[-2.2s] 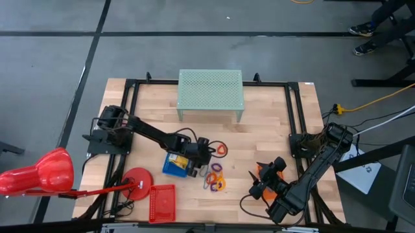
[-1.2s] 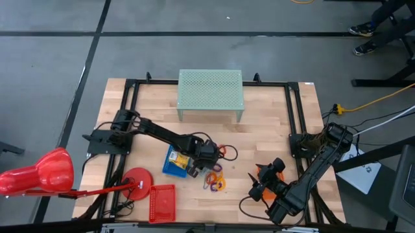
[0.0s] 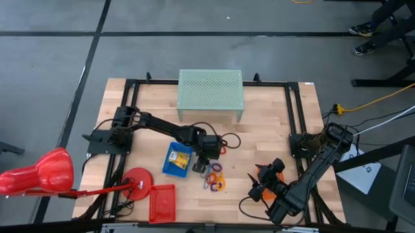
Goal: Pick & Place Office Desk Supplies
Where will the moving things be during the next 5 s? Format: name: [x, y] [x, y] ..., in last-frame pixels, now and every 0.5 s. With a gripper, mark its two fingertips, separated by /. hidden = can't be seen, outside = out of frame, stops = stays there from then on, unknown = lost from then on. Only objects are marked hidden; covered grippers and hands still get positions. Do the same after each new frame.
grey large paper clip: [205, 172] hidden hidden hidden hidden [222, 168] hidden hidden [259, 168] [262, 170] [263, 171]
left gripper: [207, 164]/[209, 161] [206, 167]/[208, 160] [208, 170]/[211, 164] [209, 170]/[210, 168] [212, 168]/[213, 166] [225, 165]/[225, 164] [242, 167]/[242, 166] [255, 166]/[256, 165] [264, 168]/[264, 167] stops
right gripper: [247, 173]/[255, 164] [246, 173]/[254, 164] [244, 179]/[251, 169] [242, 188]/[248, 177] [241, 189]/[246, 178] [237, 192]/[243, 180] [238, 198]/[243, 184] [269, 213]/[273, 197] [262, 207]/[266, 192] [245, 206]/[250, 194] [234, 214]/[237, 206]

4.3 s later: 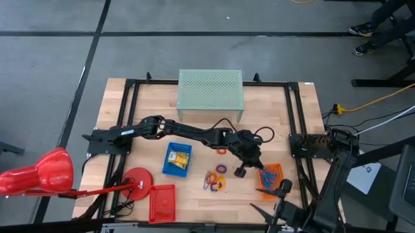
left gripper: [264, 170]/[265, 168] [265, 170]/[266, 168] [266, 170]/[267, 168] [267, 170]/[268, 168] [265, 171]/[267, 170] [263, 175]/[268, 169] [243, 176]/[249, 169] [223, 177]/[229, 169] [210, 181]/[214, 173] [198, 185]/[201, 178] [197, 187]/[199, 180]
right gripper: [250, 203]/[255, 189] [238, 211]/[242, 201] [227, 219]/[229, 213] [216, 227]/[216, 225] [215, 227]/[215, 225] [215, 227]/[215, 225] [223, 224]/[223, 222] [230, 220]/[230, 219] [234, 223]/[234, 221] [236, 227]/[236, 226] [233, 224]/[233, 222]

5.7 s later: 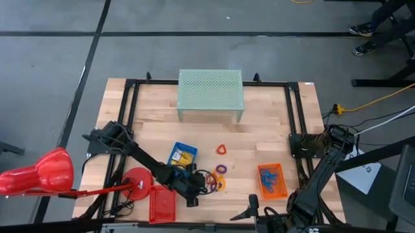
grey large paper clip: [207, 181] [207, 181] hidden hidden hidden hidden hidden [241, 172] [263, 173] [272, 175] [270, 177]
red oval ring clip: [211, 178] [211, 178] [211, 178] [211, 178] [211, 178] hidden hidden [191, 177] stops
left gripper: [200, 188]/[202, 181] [202, 192]/[204, 184] [203, 190]/[206, 182] [204, 188]/[207, 183] [204, 186]/[206, 183] [205, 183]/[206, 181] [206, 180]/[207, 178] [243, 176]/[244, 175] [261, 175]/[262, 174] [271, 179]/[272, 178] [269, 181]/[270, 180]
right gripper: [230, 220]/[230, 219] [229, 222]/[229, 220] [229, 222]/[229, 221] [228, 222]/[228, 221] [228, 223]/[228, 221] [229, 224]/[229, 223] [229, 226]/[229, 225] [233, 221]/[233, 220] [259, 226]/[259, 224] [261, 219]/[259, 217] [260, 220]/[259, 218]

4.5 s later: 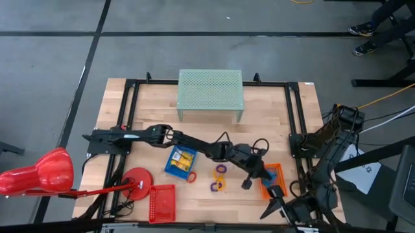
grey large paper clip: hidden hidden [265, 173] [270, 175] [278, 178] [278, 178] [278, 178] [278, 178] hidden [278, 178] hidden
grey large paper clip: [272, 175] [270, 177] [270, 178] [275, 180] [281, 183] [281, 183] [281, 183] [281, 183] hidden [281, 183] hidden
orange basket with blue clips: [272, 181] [272, 181] [272, 181] [276, 183] [283, 186] stops
left gripper: [271, 179]/[272, 178] [269, 181]/[270, 180] [267, 183]/[269, 180] [265, 182]/[268, 177] [260, 181]/[262, 174] [250, 185]/[254, 178] [231, 189]/[235, 180] [193, 186]/[193, 176] [171, 170]/[168, 162] [167, 156]/[167, 149] [166, 156]/[167, 149]
right gripper: [261, 219]/[259, 217] [260, 220]/[259, 218] [259, 220]/[258, 219] [259, 221]/[258, 219] [260, 221]/[259, 220] [261, 221]/[260, 220] [260, 220]/[259, 219] [264, 218]/[261, 211] [271, 206]/[264, 191] [277, 179]/[269, 165] [257, 175]/[254, 162]

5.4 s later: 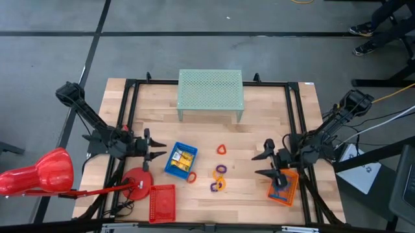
red triangular ring clip: [222, 150] [222, 150] [222, 150] [222, 150] [222, 150] [222, 150] [219, 152] [209, 155] [198, 162] [177, 183] [171, 192]
right gripper: [254, 172]/[251, 159] [253, 167]/[250, 154] [233, 146]/[236, 136] [218, 153]/[222, 143] [219, 155]/[224, 147] [220, 155]/[223, 150] [218, 156]/[220, 154] [208, 160]/[208, 158] [195, 167]/[195, 165] [176, 189]/[176, 187] [170, 197]/[169, 195]

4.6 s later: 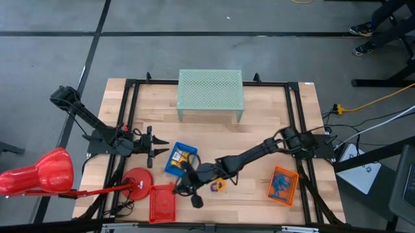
red triangular ring clip: [173, 188] [170, 193] [162, 196] [161, 200] [162, 206] [162, 211] stops
blue basket with yellow packets: [181, 160] [181, 160] [181, 160] [181, 160] [181, 160] [181, 160] [181, 160] [181, 160] [179, 160] [172, 159] [169, 159]
left gripper: [170, 149]/[170, 143] [170, 149]/[170, 143] [170, 149]/[170, 143] [170, 149]/[170, 143] [171, 151]/[171, 145] [174, 154]/[175, 149] [191, 160]/[192, 154] [207, 165]/[210, 160] [209, 172]/[212, 167] [195, 177]/[198, 172] [193, 175]/[196, 171]
right gripper: [172, 193]/[172, 191] [169, 198]/[169, 196] [161, 200]/[161, 198] [161, 204]/[159, 202] [163, 207]/[159, 201] [169, 207]/[162, 197] [189, 196]/[183, 184] [209, 185]/[205, 171] [221, 178]/[216, 164] stops

